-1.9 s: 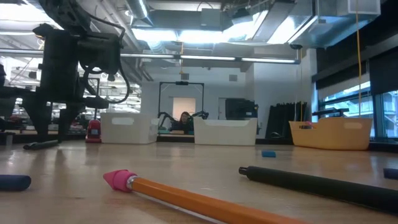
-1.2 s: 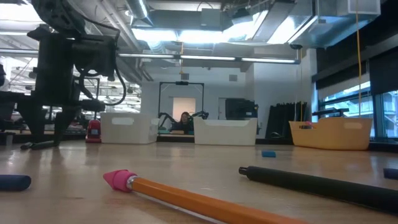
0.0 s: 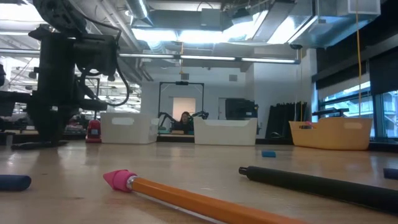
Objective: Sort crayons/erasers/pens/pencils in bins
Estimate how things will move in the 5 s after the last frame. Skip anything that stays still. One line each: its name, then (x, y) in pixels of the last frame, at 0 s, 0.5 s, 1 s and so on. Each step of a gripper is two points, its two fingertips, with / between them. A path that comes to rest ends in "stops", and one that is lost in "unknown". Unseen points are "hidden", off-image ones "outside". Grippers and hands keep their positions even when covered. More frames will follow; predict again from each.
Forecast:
black pen: (41, 145) (64, 137) (87, 129) (140, 99) (171, 64) (178, 50) (182, 42) stops
robot's left gripper: (48, 147)/(51, 147) (50, 147)/(51, 147) (91, 132)/(91, 132) (153, 96)/(153, 96) (178, 58)/(179, 58) (188, 35)/(188, 35) stops
robot's right gripper: outside outside outside outside outside (214, 23)/(214, 29) (202, 20)/(203, 27) (192, 24)/(192, 31) stops

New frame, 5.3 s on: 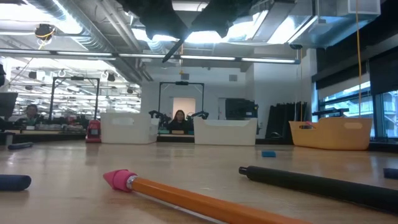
black pen: (182, 41) (182, 41) (190, 49) (212, 47) (239, 35) hidden hidden hidden hidden hidden hidden
robot's left gripper: (188, 37)/(189, 34) (187, 38)/(189, 34) (188, 37)/(189, 33) (188, 35)/(189, 31) (188, 34)/(189, 31) (192, 30)/(193, 27) (200, 9)/(199, 4) (201, 3)/outside stops
robot's right gripper: (192, 26)/(193, 29) (193, 26)/(193, 29) (197, 34)/(197, 36) (216, 36)/(217, 38) (276, 12)/(277, 16) outside outside outside outside outside outside

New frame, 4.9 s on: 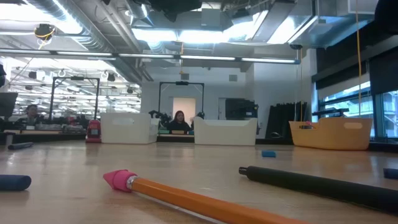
robot's left gripper: (200, 3)/outside (200, 4)/outside (200, 4)/outside (200, 3)/outside (200, 5)/(198, 0) (190, 8)/(189, 3) (160, 28)/(160, 22) (120, 60)/(125, 55) (86, 70)/(93, 68) (58, 92)/(67, 91) (54, 101)/(64, 100)

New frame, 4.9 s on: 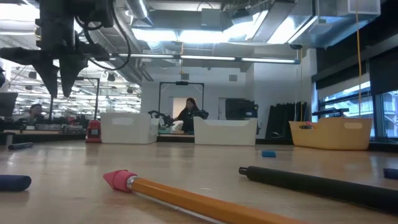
dark blue pen: (21, 146) (21, 146) (21, 146) (21, 146) (21, 146) (21, 146) (21, 146) (21, 146) (24, 146) (51, 137) (112, 96)
robot's left gripper: (56, 97)/(66, 97) (43, 105)/(54, 104) (33, 105)/(45, 104) (15, 124)/(28, 124) (2, 139)/(17, 139) (12, 139)/(25, 139) (11, 147)/(25, 148) (12, 150)/(22, 150) (18, 150)/(18, 150) (52, 139)/(52, 139) (115, 97)/(115, 96)

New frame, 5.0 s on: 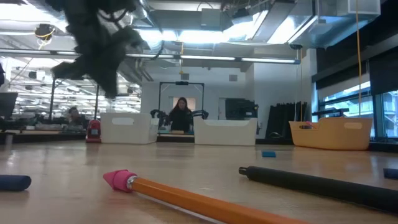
dark blue pen: (112, 96) (152, 61) (180, 54) (195, 73) (210, 93) (209, 104) (206, 111) (205, 115) (208, 113) hidden hidden
robot's left gripper: (115, 97)/(115, 96) (153, 62)/(153, 62) (179, 55)/(179, 55) (206, 67)/(206, 67) (210, 95)/(210, 95) (206, 111)/(206, 111) (203, 112)/(203, 112) (200, 118)/(200, 118) (204, 116)/(204, 116) (202, 114)/(204, 114) (202, 74)/(204, 73)
robot's right gripper: outside outside outside (245, 8)/(247, 13) (247, 15)/(249, 20) stops

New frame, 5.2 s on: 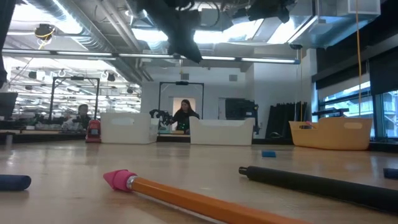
robot's left gripper: (200, 61)/(201, 59) (180, 44)/(181, 43) (161, 25)/(162, 23) (152, 14)/(152, 12) (149, 9)/(149, 6) outside (78, 3)/outside outside outside (51, 10)/outside (31, 47)/(3, 31)
robot's right gripper: (247, 15)/(249, 19) (256, 9)/(256, 15) outside outside outside/(322, 14) (330, 8)/(324, 22) (342, 22)/(330, 33) (296, 26)/(290, 35) (267, 18)/(264, 28) (262, 14)/(259, 24) (236, 4)/(233, 13)

